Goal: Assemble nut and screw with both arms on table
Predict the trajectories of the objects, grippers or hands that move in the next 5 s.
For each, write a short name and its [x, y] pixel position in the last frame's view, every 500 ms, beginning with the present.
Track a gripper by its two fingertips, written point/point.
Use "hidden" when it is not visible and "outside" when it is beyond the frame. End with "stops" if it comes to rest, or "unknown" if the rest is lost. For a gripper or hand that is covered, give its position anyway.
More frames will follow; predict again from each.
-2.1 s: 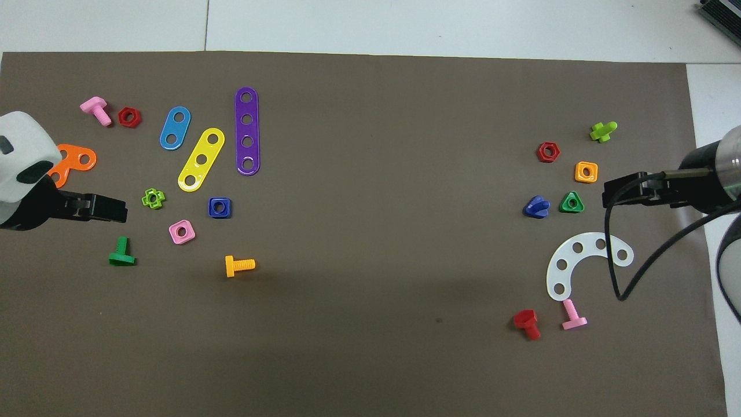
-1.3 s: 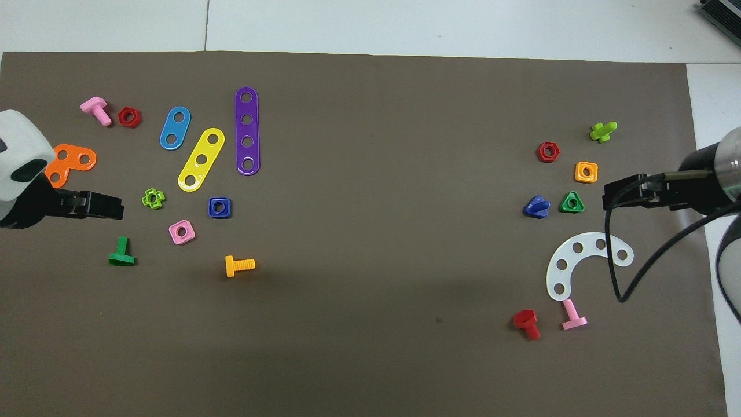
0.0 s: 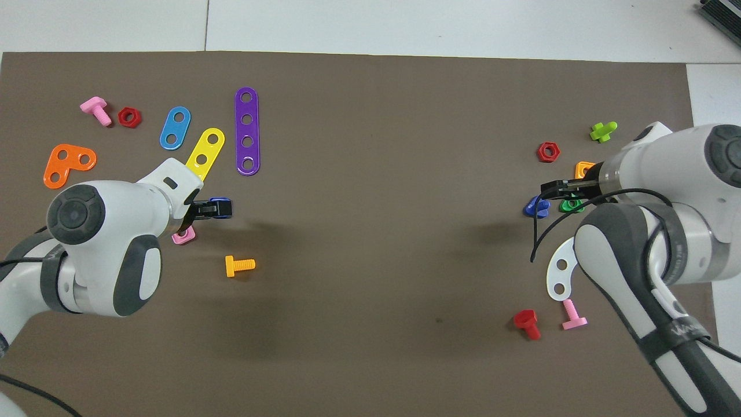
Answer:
blue square nut: [220, 207] [220, 207] [220, 207] [220, 207] [221, 207] [223, 205] [222, 203] [223, 202] [246, 206] [296, 214] [348, 220]
blue screw: [537, 207] [537, 207] [537, 207] [537, 207] [534, 203] [501, 201] [468, 204] hidden hidden [372, 226] [373, 227]
left gripper: [230, 203]/[230, 215] [241, 199]/[241, 210] [240, 200]/[240, 211] [239, 201]/[239, 211] [237, 202]/[237, 212] [236, 199]/[236, 210] [236, 195]/[236, 207] [238, 193]/[238, 205] [263, 195]/[263, 207] [315, 203]/[315, 215] [365, 211]/[365, 223]
right gripper: [542, 185]/[543, 199] [526, 188]/[528, 201] [523, 194]/[526, 206] [523, 196]/[525, 209] [522, 195]/[523, 206] [487, 194]/[488, 205] [415, 202]/[416, 214] [362, 209]/[362, 221] [351, 207]/[351, 219] [384, 196]/[384, 210] [448, 188]/[448, 204]

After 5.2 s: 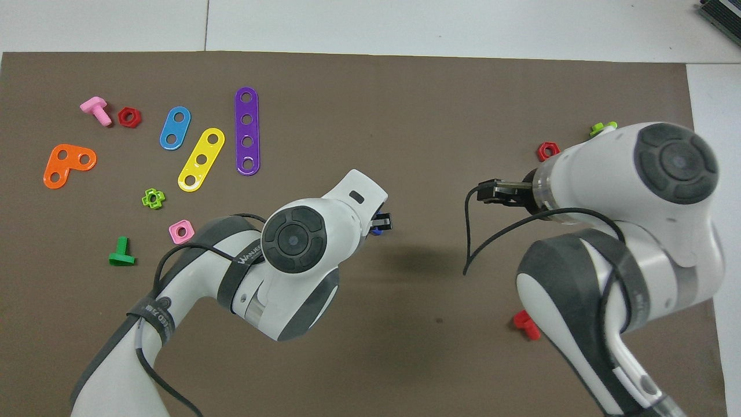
left gripper: [389, 215]/[389, 227] [404, 200]/[404, 210] [401, 205]/[401, 216] [403, 208]/[403, 220] [402, 218]/[402, 229] [402, 224]/[402, 235] [389, 214]/[390, 229] [310, 212]/[312, 234] [219, 231]/[216, 254] [148, 238]/[143, 260] [114, 217]/[113, 238]
right gripper: [479, 184]/[479, 202] [568, 164]/[568, 183] [593, 151]/[592, 172] [588, 161]/[587, 181] [586, 166]/[586, 187] stops

